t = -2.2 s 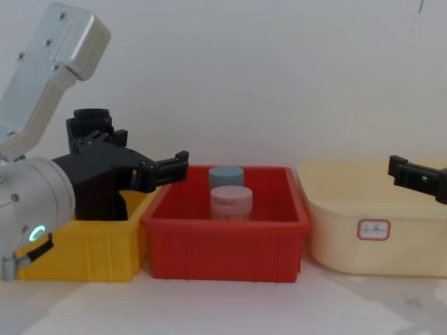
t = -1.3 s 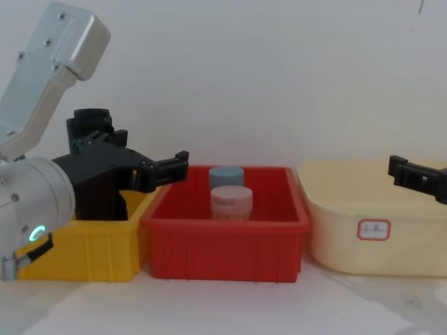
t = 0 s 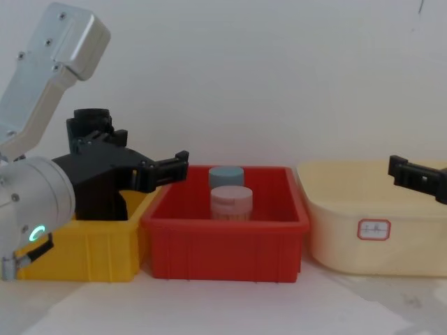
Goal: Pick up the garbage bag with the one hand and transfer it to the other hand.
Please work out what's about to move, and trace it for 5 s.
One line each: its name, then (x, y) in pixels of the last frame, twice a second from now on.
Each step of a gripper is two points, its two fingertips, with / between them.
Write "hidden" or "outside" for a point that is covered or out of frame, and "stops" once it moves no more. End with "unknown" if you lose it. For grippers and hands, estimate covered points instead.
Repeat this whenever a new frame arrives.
robot's right gripper: (391, 161)/outside (391, 160)/outside (374, 162)/(434, 148) (316, 157)/(367, 136) (282, 154)/(327, 131) (267, 155)/(310, 135) (248, 156)/(291, 138) (228, 157)/(271, 145) (216, 169)/(258, 158) (207, 183)/(248, 171) (201, 193)/(242, 180)

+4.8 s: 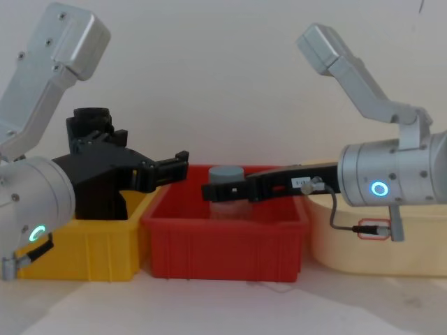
pink-lidded toothpick jar: (231, 223) (230, 223) (230, 222) (241, 221) (244, 221) (244, 221) (244, 221) (245, 221) (247, 220) (248, 196) (270, 165)
robot's right gripper: (202, 191)/(243, 178) (200, 195)/(241, 182) (201, 192)/(242, 178) (199, 187)/(240, 173) (203, 181)/(244, 168) (211, 190)/(251, 175) (214, 199)/(253, 183) (217, 197)/(250, 184) (221, 196)/(246, 185) (221, 184)/(247, 174) (236, 102)/(263, 96)

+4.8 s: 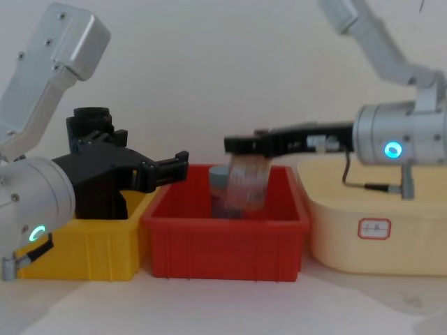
pink-lidded toothpick jar: (249, 173) (301, 153) (353, 133) (402, 130) (434, 183) (436, 204) (439, 210) (441, 217) (444, 222) stops
robot's left gripper: (129, 133)/(187, 157) (129, 133)/(187, 157) (129, 133)/(187, 157) (112, 129)/(172, 152) (60, 115)/(128, 133) outside/(74, 118) outside/(58, 130) (29, 129)/(90, 140) (58, 134)/(113, 145) (41, 142)/(97, 151) (4, 149)/(63, 154)
robot's right gripper: (227, 139)/(253, 132) (264, 48)/(294, 43) (323, 33)/(356, 28) (383, 102)/(417, 96) (415, 155)/outside (415, 171)/outside (417, 175)/outside stops

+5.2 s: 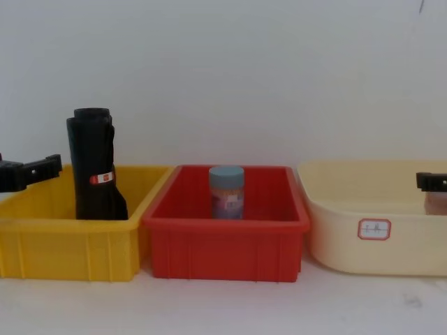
robot's left gripper: (3, 156)/(60, 161) (30, 159)/(81, 164) (57, 147)/(103, 154) (60, 137)/(107, 145) (60, 137)/(108, 147) (59, 144)/(106, 154) (67, 145)/(112, 154) (73, 145)/(117, 153) (74, 147)/(117, 155) (78, 148)/(115, 153) (85, 148)/(108, 152)

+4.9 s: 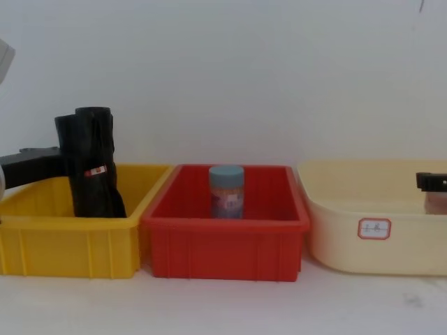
black garbage bag roll: (91, 182) (90, 182) (90, 182) (91, 181) (99, 152) (121, 111) (147, 81) (177, 65) (212, 60) (246, 58) (264, 61)
robot's left gripper: (84, 148)/(109, 152) (86, 149)/(106, 152) (87, 149)/(105, 152) (87, 149)/(105, 152) (95, 124)/(113, 127) (120, 78)/(137, 82) (152, 49)/(167, 52) (174, 35)/(189, 38) (212, 30)/(226, 33) (248, 26)/(262, 28) (269, 27)/(283, 29)
robot's right gripper: (418, 177)/outside (418, 177)/outside (418, 177)/outside (418, 177)/outside (418, 177)/outside (418, 176)/outside (400, 141)/outside (374, 96)/(420, 80) (333, 77)/(372, 59) (298, 81)/(332, 59) (287, 89)/(321, 67)

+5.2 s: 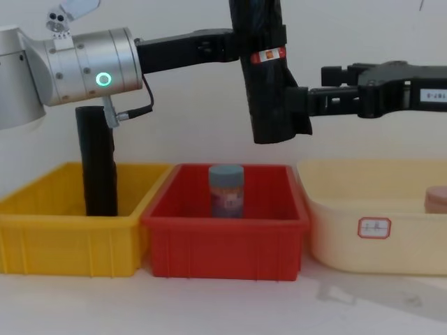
black garbage bag roll: (267, 64) (270, 64) (273, 65) (276, 66) (276, 66) (276, 66) (273, 66) stops
robot's left gripper: (271, 29)/(284, 32) (269, 31)/(282, 33) (277, 30)/(290, 32) (279, 29)/(293, 31) (280, 29)/(293, 32) (280, 29)/(293, 31) (280, 29)/(293, 32) (280, 29)/(293, 31) (280, 29)/(293, 31) (276, 28)/(300, 32) (272, 27)/(303, 34)
robot's right gripper: (286, 95)/(320, 72) (288, 107)/(323, 84) (283, 112)/(319, 93) (275, 113)/(312, 96) (261, 115)/(298, 99) (247, 116)/(284, 100) (232, 117)/(268, 101) (233, 114)/(255, 104) (234, 113)/(251, 105) (233, 113)/(250, 105) (244, 112)/(261, 104)

